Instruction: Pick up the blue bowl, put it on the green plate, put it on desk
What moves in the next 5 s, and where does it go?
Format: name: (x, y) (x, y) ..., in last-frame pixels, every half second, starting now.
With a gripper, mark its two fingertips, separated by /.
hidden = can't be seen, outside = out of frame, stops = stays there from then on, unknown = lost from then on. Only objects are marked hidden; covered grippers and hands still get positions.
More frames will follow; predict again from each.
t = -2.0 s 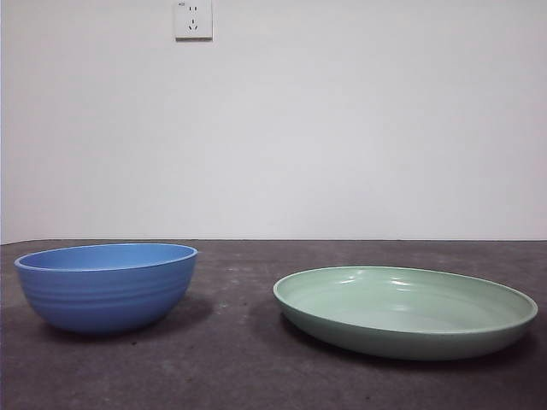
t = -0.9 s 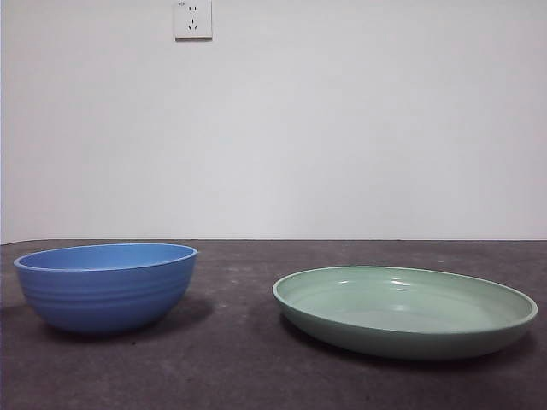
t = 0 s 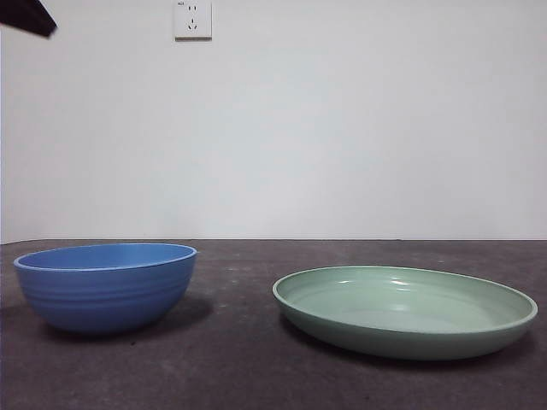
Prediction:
blue bowl: (106, 288) (106, 288) (106, 288) (106, 288) (106, 288) (108, 279) (174, 229) (350, 197) (399, 255) (397, 264) (388, 276)
left gripper: (49, 36)/(56, 28) (54, 72)/(67, 59) (30, 99)/(97, 31) (8, 165)/(81, 127) (1, 264)/(79, 240) (14, 299)/(64, 281) (103, 239)/(114, 235) (281, 205)/(289, 202) (322, 250)/(332, 248) (319, 256)/(329, 254) (310, 264)/(329, 261)

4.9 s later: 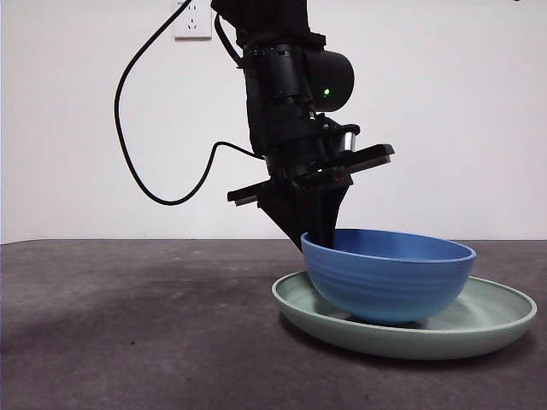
blue bowl: (388, 275) (386, 281) (386, 281) (386, 281) (386, 281) (386, 281) (386, 281) (376, 271) (344, 240) (279, 242) (231, 270)
green plate: (404, 312) (404, 312) (404, 312) (404, 312) (404, 312) (404, 312) (404, 312) (394, 301) (361, 268) (293, 271) (243, 301)
left gripper: (312, 263)/(322, 261) (291, 265)/(372, 255) (236, 67)/(314, 31) outside (74, 42)/(132, 0) (67, 49)/(127, 0) (63, 52)/(124, 0) (61, 54)/(122, 0) (55, 59)/(116, 0) (51, 61)/(113, 0) (50, 61)/(112, 0)
right gripper: outside outside outside outside (538, 119)/(545, 162) (510, 210)/(545, 245) (476, 280)/(533, 301) (460, 280)/(495, 285) (433, 251)/(452, 252) (376, 255)/(389, 254) (333, 287)/(349, 283)

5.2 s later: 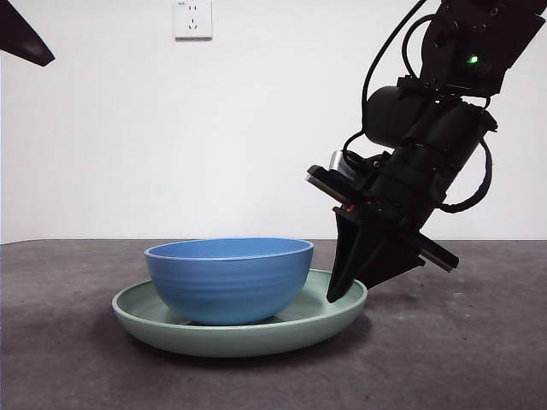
left gripper: (50, 61)/(112, 0) (50, 61)/(112, 0) (50, 61)/(112, 0) (50, 61)/(112, 0) (51, 61)/(113, 0) (51, 61)/(113, 0) (59, 46)/(99, 6) (67, 35)/(79, 22) (60, 60)/(70, 49) outside outside
right gripper: (331, 300)/(347, 296) (335, 272)/(364, 280) (358, 209)/(415, 236) (416, 87)/(500, 138) (460, 0)/(537, 65) outside outside outside outside outside outside

